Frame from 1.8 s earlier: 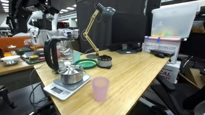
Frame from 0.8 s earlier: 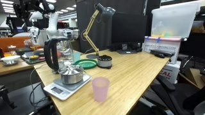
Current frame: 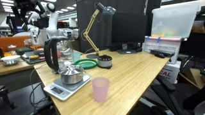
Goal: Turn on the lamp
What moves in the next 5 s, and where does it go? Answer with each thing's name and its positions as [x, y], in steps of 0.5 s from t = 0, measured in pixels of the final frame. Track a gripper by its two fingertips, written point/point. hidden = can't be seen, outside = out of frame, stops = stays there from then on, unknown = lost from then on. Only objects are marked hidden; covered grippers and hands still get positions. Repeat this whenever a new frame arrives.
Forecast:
gripper: [43, 21]/[29, 25] [46, 29]/[33, 31] [46, 28]/[33, 30] [53, 33]/[41, 35] [60, 42]/[50, 44] [61, 43]/[51, 45] [64, 47]/[54, 48] [67, 51]/[59, 52] [68, 53]/[65, 53] [68, 57]/[68, 57] [68, 58]/[68, 58]

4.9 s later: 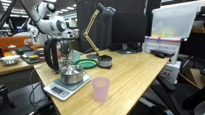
gripper: [68, 58]/[68, 58] [67, 58]/[67, 58] [67, 56]/[67, 56] [67, 57]/[67, 57] [68, 58]/[68, 58] [70, 56]/[66, 56] [69, 55]/[66, 56] [68, 53]/[68, 53] [67, 56]/[67, 56] [66, 57]/[66, 57] [68, 58]/[68, 58]

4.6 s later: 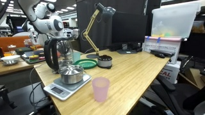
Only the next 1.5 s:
gripper: [66, 57]/[66, 57] [69, 58]/[69, 58] [68, 57]/[68, 57] [70, 48]/[70, 48]

